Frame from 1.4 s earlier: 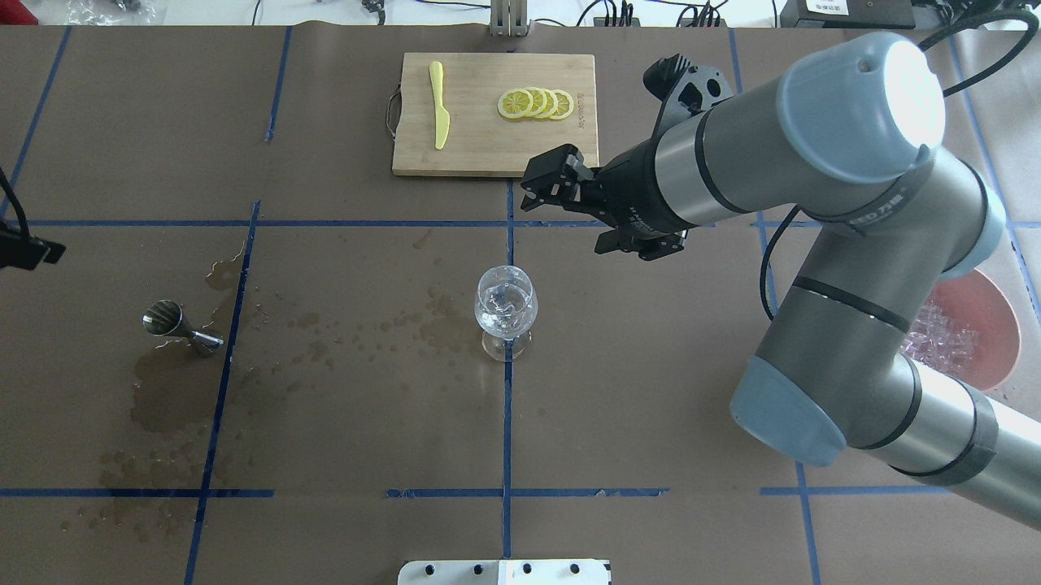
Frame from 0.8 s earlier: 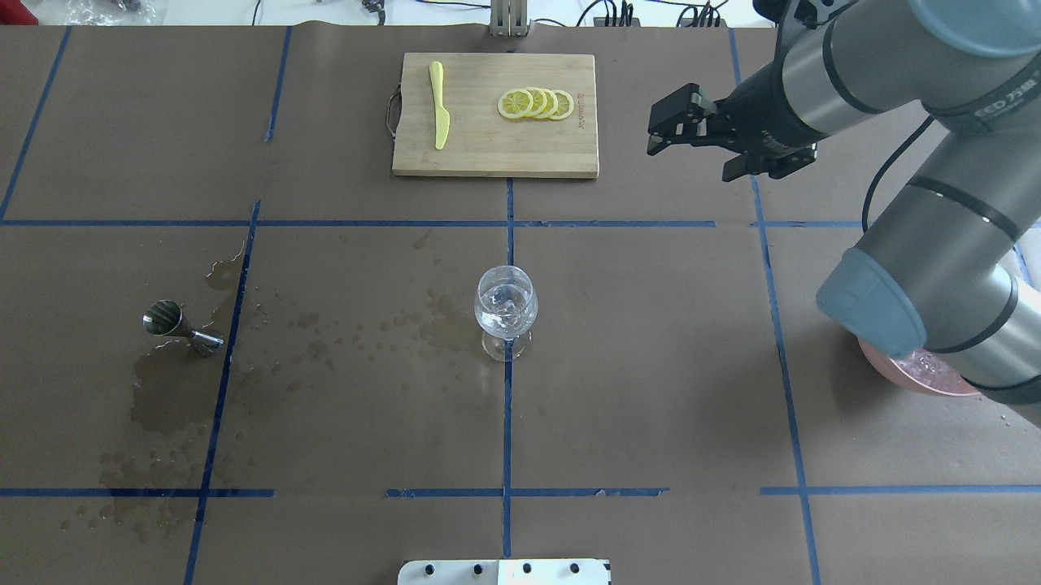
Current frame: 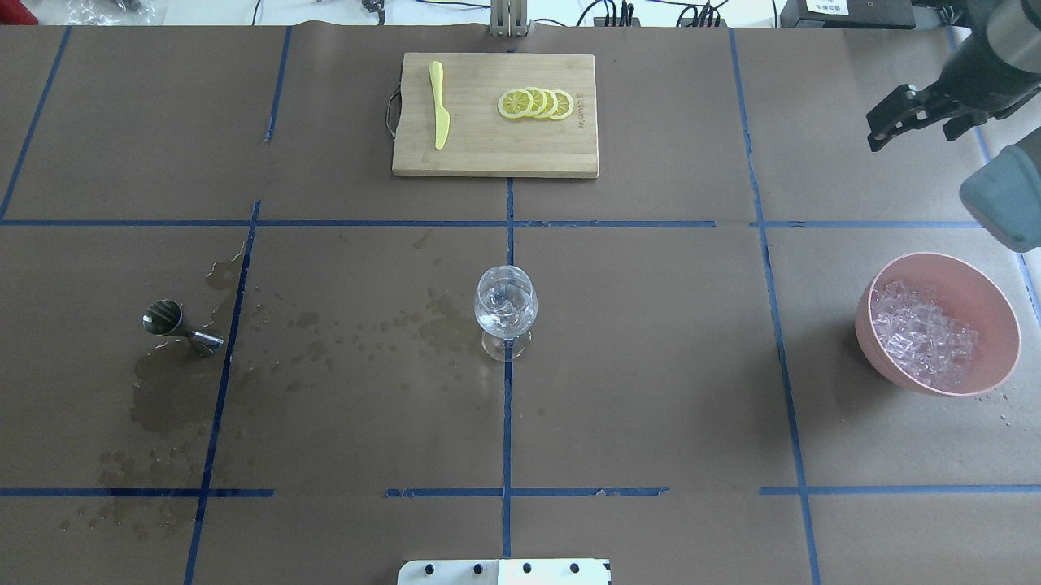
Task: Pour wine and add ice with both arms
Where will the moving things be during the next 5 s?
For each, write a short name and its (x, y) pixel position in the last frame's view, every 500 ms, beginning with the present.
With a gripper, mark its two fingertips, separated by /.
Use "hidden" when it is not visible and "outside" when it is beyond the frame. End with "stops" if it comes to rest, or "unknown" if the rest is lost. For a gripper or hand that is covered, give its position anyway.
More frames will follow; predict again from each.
robot's right gripper: (873, 147)/(943, 136) outside outside outside outside outside outside outside outside stops

